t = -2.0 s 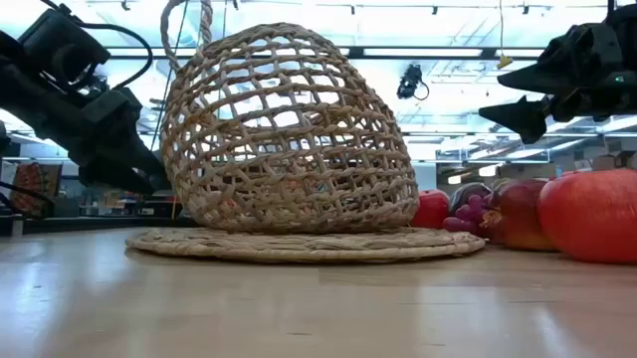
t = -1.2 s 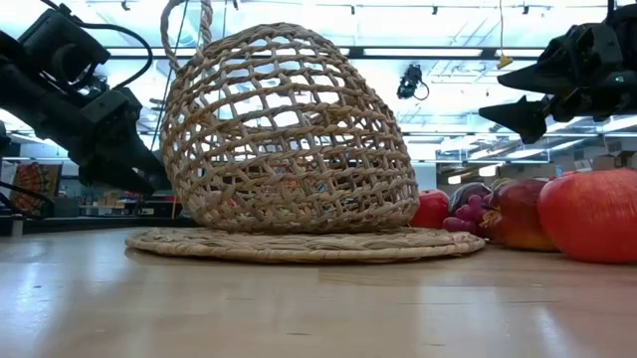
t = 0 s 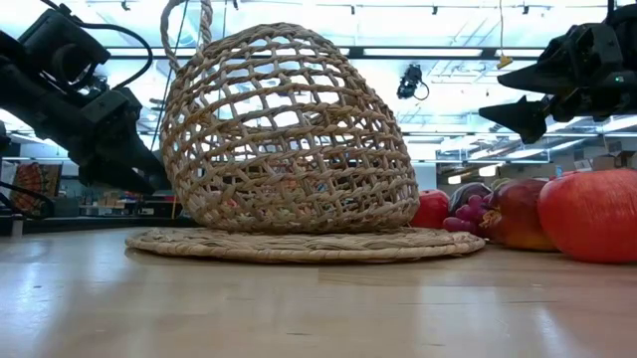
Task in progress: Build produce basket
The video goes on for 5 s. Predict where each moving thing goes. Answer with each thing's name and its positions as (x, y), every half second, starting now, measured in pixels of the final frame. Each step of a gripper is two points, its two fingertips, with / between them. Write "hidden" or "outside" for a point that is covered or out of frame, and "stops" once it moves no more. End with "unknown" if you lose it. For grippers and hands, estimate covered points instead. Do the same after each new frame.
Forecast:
robot's left gripper: (150, 194)/(159, 175) (150, 194)/(159, 175) (150, 194)/(159, 175) (150, 194)/(159, 175) (150, 194)/(159, 175) (150, 194)/(159, 175) (150, 194)/(159, 175) (154, 187)/(169, 172) stops
robot's right gripper: (495, 82)/(477, 112) (495, 82)/(477, 112) (493, 47)/(477, 81) (483, 77)/(476, 110) (481, 56)/(480, 84) (452, 108)/(462, 129) (463, 144)/(483, 152) (455, 147)/(471, 151) (481, 160)/(496, 161) (501, 174)/(515, 173) (489, 175)/(505, 175)

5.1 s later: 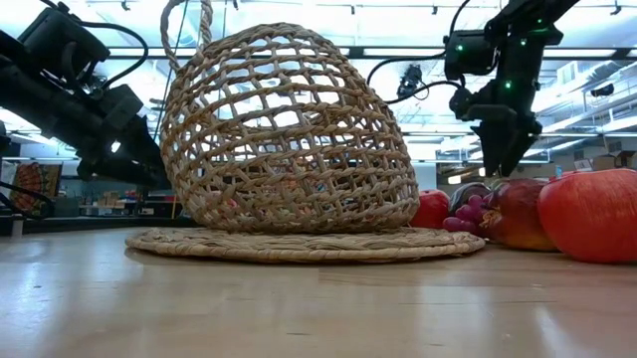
green pear: (508, 205) hidden hidden hidden (469, 154) (419, 77) (373, 22) (336, 13) (310, 22) (293, 11) (288, 15)
robot's right gripper: (486, 176)/(502, 176) (498, 201)/(513, 198) (497, 202)/(512, 200) (491, 191)/(502, 191) (455, 139)/(466, 143) (411, 46)/(419, 59) outside outside (316, 28)/(303, 3) (306, 18)/outside outside

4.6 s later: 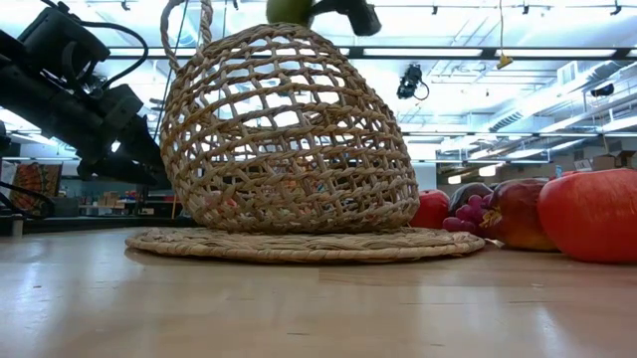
green pear: (290, 9) (288, 17) (286, 24) (278, 41) (261, 67) (248, 92) (247, 124) (250, 152) (253, 180) (253, 192) (252, 193)
robot's right gripper: (301, 13)/outside outside (285, 10)/(300, 24) (282, 19)/(293, 35) (248, 37)/(259, 52) (241, 76)/(250, 89) (243, 95)/(250, 111) (246, 132)/(253, 146) (254, 164)/(261, 173) (251, 165)/(260, 169) (258, 68)/(270, 78)

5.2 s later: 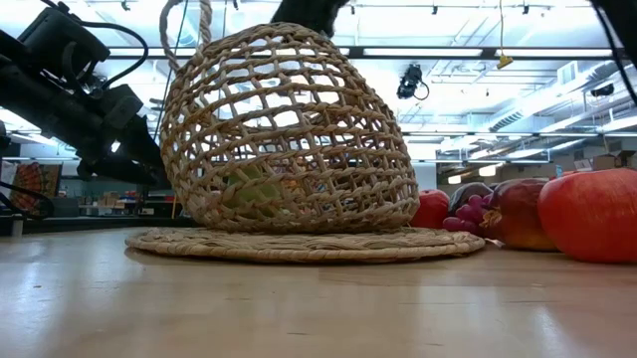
small red apple: (429, 211) (429, 211) (429, 211) (429, 211) (429, 211) (429, 211) (428, 211) (428, 175) (415, 109) (410, 7) hidden
robot's right gripper: (269, 26)/(280, 41) outside/(340, 7) (401, 53)/(409, 67) (433, 140)/(446, 143) (414, 173)/(426, 170) (412, 207)/(424, 201) (414, 213)/(426, 208) (414, 190)/(426, 188) (397, 85)/(409, 105) outside outside

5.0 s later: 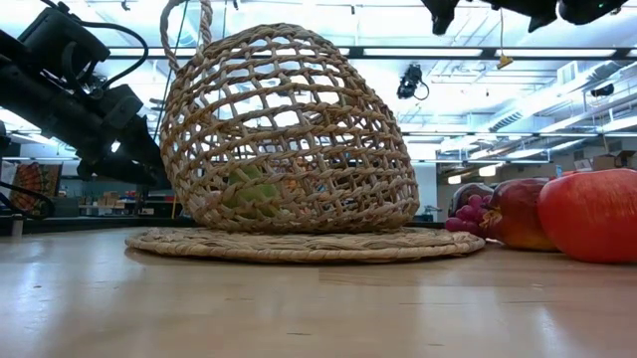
small red apple: hidden hidden (292, 2) (280, 14) (284, 18) (288, 22) (278, 32) (283, 37) (258, 61) (258, 102) (272, 148)
robot's right gripper: outside outside outside (268, 29)/outside outside outside/(295, 27) (266, 3)/(280, 34) (267, 9)/(280, 38) (234, 31)/(249, 54) (226, 79)/(238, 98) (255, 138)/(256, 150)

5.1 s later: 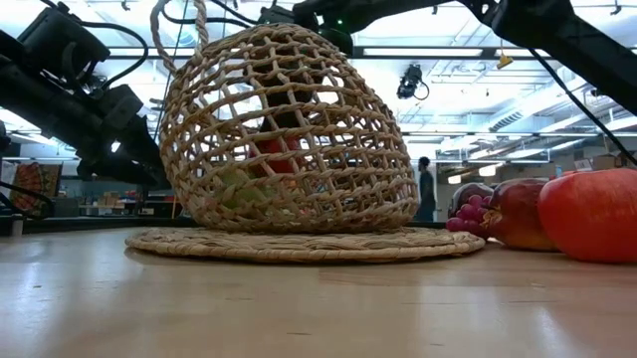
small red apple: (276, 157) (305, 185) (293, 195) stops
robot's right gripper: (258, 141)/(259, 151) (261, 145)/(263, 153) (252, 95)/(258, 94) (312, 9)/(323, 18) (379, 72)/(389, 75) (434, 163)/(439, 163) (452, 207)/(459, 202) (457, 212)/(464, 207) (428, 175)/(435, 175) (432, 175)/(438, 176) (443, 206)/(454, 201)

